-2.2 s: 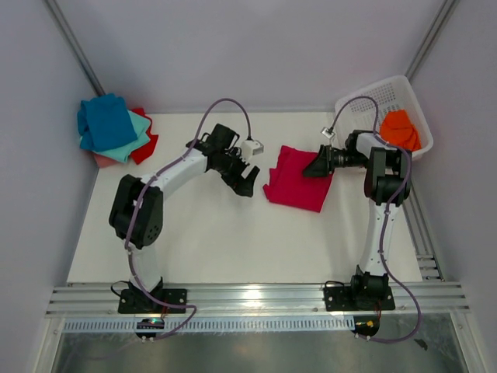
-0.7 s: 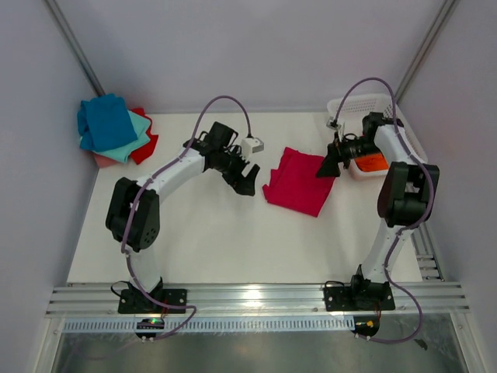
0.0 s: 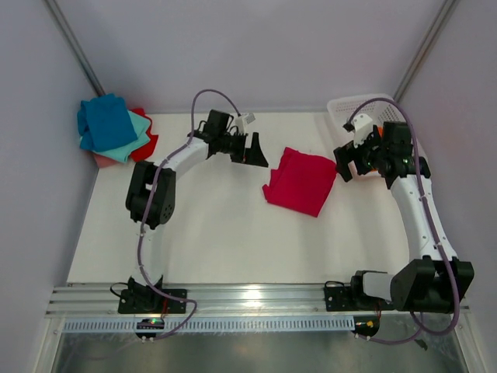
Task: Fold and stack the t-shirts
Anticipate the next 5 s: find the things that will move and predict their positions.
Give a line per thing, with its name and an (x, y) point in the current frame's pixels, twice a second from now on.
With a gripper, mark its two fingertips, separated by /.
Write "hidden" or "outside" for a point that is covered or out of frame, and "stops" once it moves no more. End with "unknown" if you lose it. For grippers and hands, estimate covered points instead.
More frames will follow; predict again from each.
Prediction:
folded crimson t-shirt: (300, 182) (300, 182) (300, 182) (300, 182) (300, 182) (301, 184) (295, 184) (270, 179) (260, 182) (253, 183) (252, 183)
robot's left gripper: (255, 164)/(268, 165) (252, 181)/(265, 181) (256, 182)/(267, 182) (262, 184)/(273, 187) (275, 189)/(286, 194) (281, 197)/(282, 198) (269, 195)/(269, 195) (243, 190)/(244, 190) (236, 192)/(236, 193) (230, 195)/(230, 195) (229, 195)/(229, 195)
robot's right gripper: (337, 168)/(359, 154) (339, 175)/(363, 161) (336, 176)/(360, 163) (333, 176)/(356, 164) (331, 177)/(354, 165) (331, 178)/(354, 166) (332, 179)/(355, 166) (328, 181)/(349, 168) (290, 193)/(305, 177) (270, 176)/(283, 161) (273, 174)/(289, 161)

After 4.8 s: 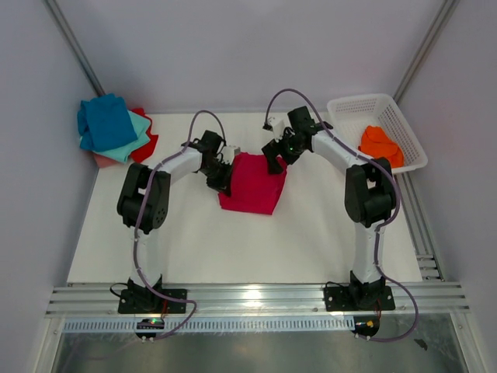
folded crimson t-shirt: (252, 183) (252, 183) (252, 183) (252, 183) (252, 183) (252, 187) (251, 191) (250, 194) (250, 195) (249, 197) (254, 195)
robot's left gripper: (230, 195)/(230, 195) (229, 195)/(229, 195) (229, 195)/(229, 195) (229, 195)/(229, 195) (229, 195)/(230, 195) (229, 195)/(230, 196) (223, 195)/(235, 198) (221, 174)/(234, 179) (218, 153)/(233, 160) (212, 147)/(229, 155) (212, 149)/(228, 157)
robot's right gripper: (269, 173)/(283, 160) (279, 174)/(297, 162) (290, 175)/(310, 164) (290, 158)/(312, 145) (269, 164)/(285, 149) (260, 190)/(266, 179) (260, 199)/(262, 192) (264, 204)/(261, 198) (263, 202)/(259, 199) (263, 202)/(258, 200) (267, 196)/(269, 195)

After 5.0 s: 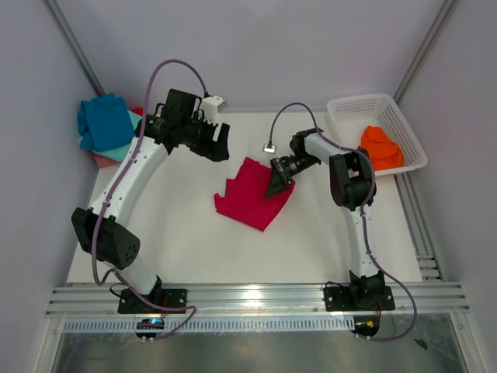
folded crimson t-shirt: (254, 195) (258, 194) (262, 192) (262, 189) (251, 191) stops
robot's left gripper: (212, 149)/(228, 157) (212, 151)/(228, 159) (206, 151)/(224, 160) (201, 151)/(221, 161) (200, 155)/(220, 164) (190, 157)/(214, 165) (170, 149)/(196, 149) (167, 173)/(186, 165) (179, 182)/(194, 174) (187, 183)/(202, 177) (207, 186)/(223, 182)
robot's right gripper: (265, 196)/(266, 195) (268, 187)/(278, 185) (266, 184)/(278, 183) (261, 184)/(275, 180) (247, 187)/(260, 177) (247, 187)/(259, 175) (262, 168)/(277, 150) (294, 188)/(312, 170) (290, 188)/(309, 171) (288, 193)/(306, 177) (286, 195)/(303, 180)

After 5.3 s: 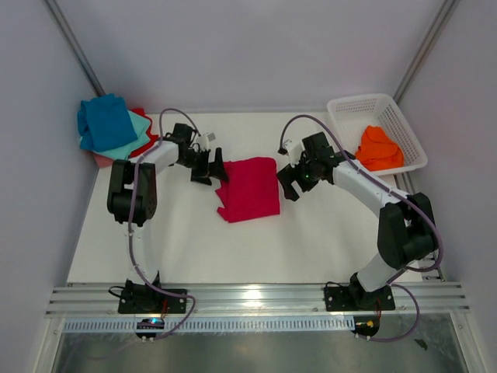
folded crimson t-shirt: (249, 190) (249, 190) (249, 190) (247, 188) (233, 180) (218, 172) (204, 164) (189, 159) (174, 153) (165, 147) (159, 135)
robot's left gripper: (212, 184)/(229, 181) (224, 183)/(240, 182) (229, 184)/(246, 183) (233, 185)/(246, 184) (249, 191)/(249, 190) (235, 179)/(236, 179) (193, 163)/(193, 163) (178, 155)/(178, 155) (164, 147)/(165, 148) (151, 141)/(151, 141) (148, 130)/(148, 130)

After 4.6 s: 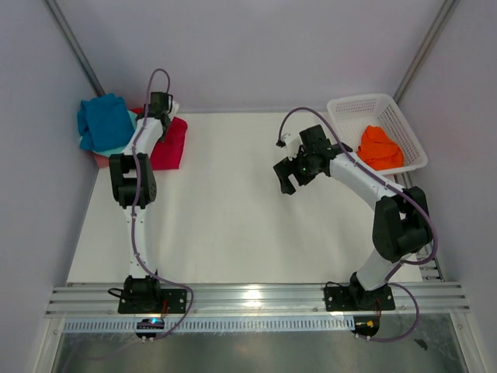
folded crimson t-shirt: (162, 145) (157, 131) (146, 123) (125, 117) (109, 115) (102, 117) (112, 116) (121, 114) (114, 111) (121, 108) (136, 95)
robot's left gripper: (150, 138)/(150, 138) (147, 125)/(147, 125) (143, 115)/(143, 116) (112, 110)/(113, 110) (92, 115)/(92, 115) (90, 120)/(91, 120) (114, 116)/(114, 116) (112, 114)/(113, 114) (97, 109)/(98, 109) (107, 106)/(107, 106) (131, 94)/(132, 94)

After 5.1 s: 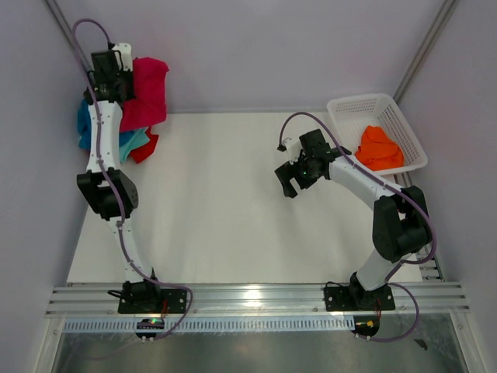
folded crimson t-shirt: (138, 93) (128, 95) (121, 111) (118, 124) (112, 127) (107, 121) (108, 110) (119, 106) (116, 102) (109, 105) (107, 104)
robot's left gripper: (128, 91)/(128, 91) (118, 92)/(118, 92) (110, 110)/(111, 110) (104, 123)/(105, 123) (100, 128)/(101, 128) (95, 124)/(95, 124) (96, 114)/(96, 114) (111, 103)/(111, 103) (102, 101)/(102, 101) (95, 109)/(95, 109) (95, 109)/(95, 109)

